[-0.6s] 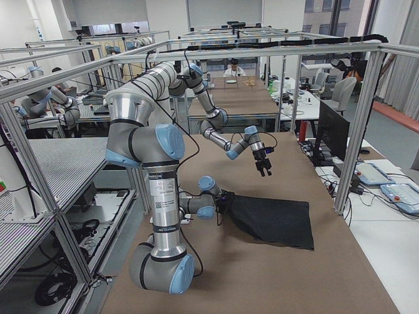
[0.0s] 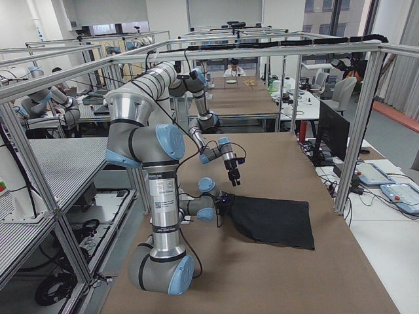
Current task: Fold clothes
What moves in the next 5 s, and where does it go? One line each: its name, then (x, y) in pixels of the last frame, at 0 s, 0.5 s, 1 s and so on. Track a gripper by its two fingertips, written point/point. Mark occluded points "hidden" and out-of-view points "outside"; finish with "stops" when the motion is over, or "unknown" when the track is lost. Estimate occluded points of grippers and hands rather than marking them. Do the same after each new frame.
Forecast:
black garment: (274, 220) (274, 220) (274, 220) (274, 220) (274, 220) (273, 220) (272, 220) (257, 219) (246, 219) (252, 219) (257, 220)
left gripper: (229, 212)/(232, 211) (229, 212)/(232, 211) (229, 212)/(232, 211) (229, 213)/(232, 211) (229, 213)/(232, 211) (228, 212)/(231, 211) (227, 212)/(230, 211) (216, 210)/(219, 208) (209, 208)/(212, 207) (227, 207)/(230, 206) (242, 207)/(245, 206)
right gripper: (234, 186)/(240, 184) (231, 189)/(236, 187) (228, 192)/(232, 190) (224, 194)/(228, 193) (223, 195)/(225, 194) (224, 193)/(226, 193) (225, 191)/(227, 191) (215, 185)/(217, 185) (210, 180)/(212, 179) (234, 178)/(237, 177) (254, 177)/(257, 176)

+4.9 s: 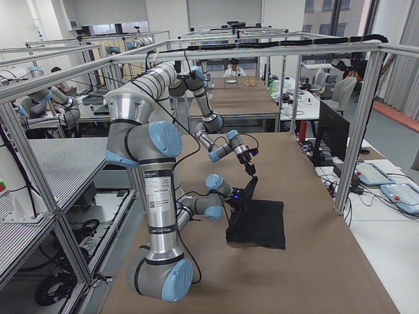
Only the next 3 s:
left gripper: (240, 207)/(243, 205) (249, 210)/(254, 207) (257, 213)/(264, 209) (261, 214)/(269, 210) (264, 216)/(272, 212) (276, 232)/(284, 227) (289, 255)/(304, 266)
right gripper: (253, 177)/(255, 176) (260, 179)/(264, 178) (267, 182)/(272, 180) (273, 177)/(279, 175) (279, 166)/(285, 164) (283, 152)/(287, 155) (273, 137)/(276, 140)

